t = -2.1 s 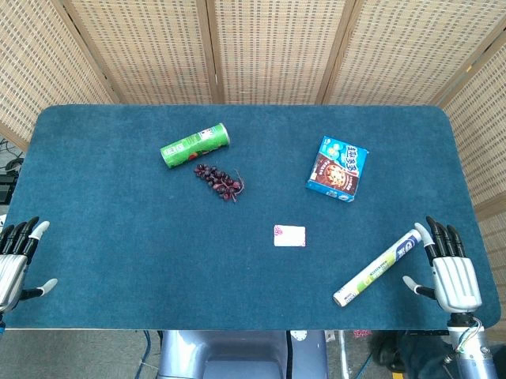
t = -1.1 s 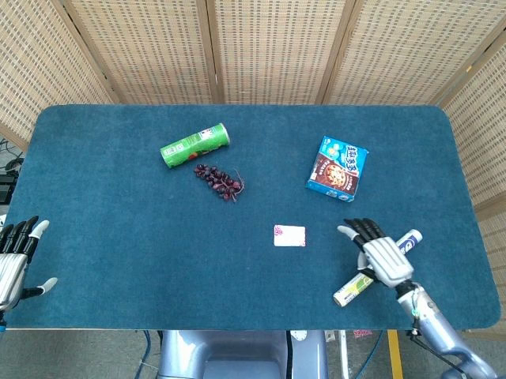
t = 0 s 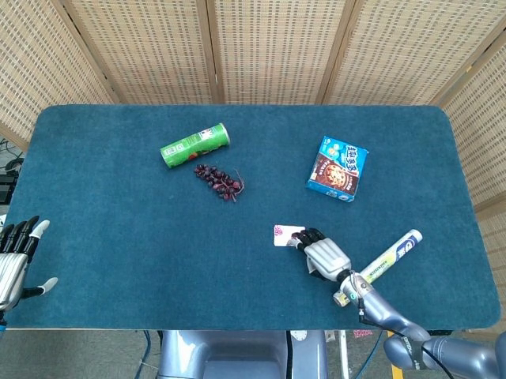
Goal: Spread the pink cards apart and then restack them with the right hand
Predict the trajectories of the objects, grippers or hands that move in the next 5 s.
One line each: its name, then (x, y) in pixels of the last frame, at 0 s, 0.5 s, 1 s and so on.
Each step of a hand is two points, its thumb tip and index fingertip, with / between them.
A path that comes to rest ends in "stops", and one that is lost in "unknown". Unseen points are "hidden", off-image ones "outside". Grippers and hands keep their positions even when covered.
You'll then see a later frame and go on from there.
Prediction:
pink patterned card: (289, 236) (285, 247) (275, 270) stops
pink patterned card: hidden (287, 241) (285, 242) (286, 242) (287, 241) (304, 226) (320, 217) stops
right robot hand: (310, 271)/(289, 242) (307, 283)/(285, 256) (301, 304)/(273, 276) (307, 277)/(282, 248) (311, 275)/(286, 248) (323, 262)/(303, 231) (333, 252)/(317, 220) (320, 249)/(309, 210) (303, 247)/(298, 213) (299, 247)/(296, 226) (297, 248)/(294, 223)

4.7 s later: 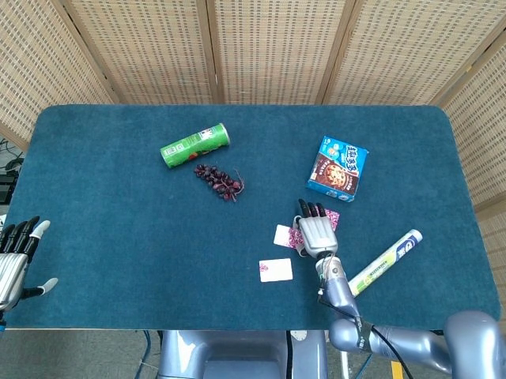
pink patterned card: (290, 237) (290, 237) (290, 237) (290, 237) (290, 237) (290, 237) (290, 237) (289, 236) (288, 236) (282, 244) (275, 257)
right robot hand: (298, 247)/(296, 226) (296, 249)/(293, 222) (295, 249)/(293, 223) (295, 249)/(293, 224) (295, 249)/(293, 225) (294, 249)/(292, 225) (294, 249)/(291, 226) (293, 248)/(290, 226) (293, 247)/(290, 226) (287, 255)/(284, 233) (283, 268)/(276, 246)

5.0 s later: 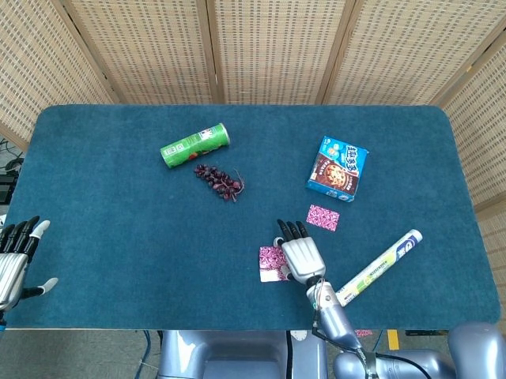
pink patterned card: (275, 257) (278, 269) (281, 269) stops
right robot hand: (283, 268)/(276, 246) (286, 280)/(279, 258) (290, 280)/(282, 258) (290, 280)/(283, 259) (290, 282)/(283, 257) (290, 278)/(281, 246) (307, 248)/(306, 217) (321, 229)/(323, 201) (322, 229)/(325, 203) (322, 231)/(326, 207) (321, 231)/(326, 207)

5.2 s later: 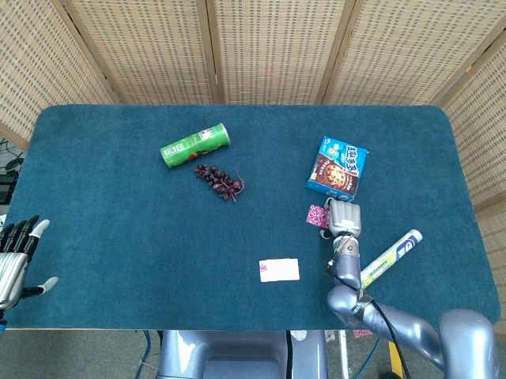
pink patterned card: (323, 218) (323, 218) (323, 218) (323, 218) (323, 218) (322, 218) (320, 218) (311, 224) (296, 240) (283, 258) (277, 267)
right robot hand: (321, 231)/(326, 208) (321, 231)/(326, 208) (321, 230)/(326, 208) (321, 230)/(326, 208) (321, 230)/(326, 208) (321, 230)/(326, 208) (319, 229)/(323, 209) (312, 235)/(314, 214) (299, 251)/(299, 228) (287, 269)/(285, 246) (281, 278)/(277, 255)

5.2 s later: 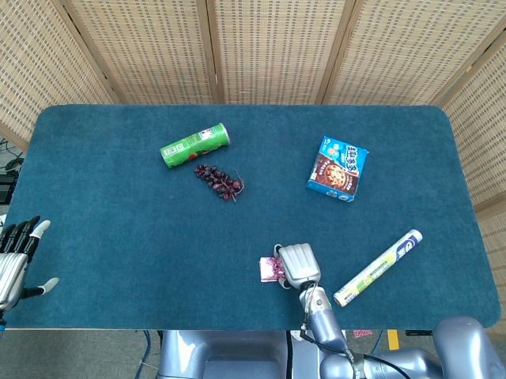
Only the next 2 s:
right robot hand: (281, 280)/(276, 256) (280, 282)/(275, 258) (283, 283)/(277, 259) (283, 282)/(277, 255) (285, 268)/(276, 243)

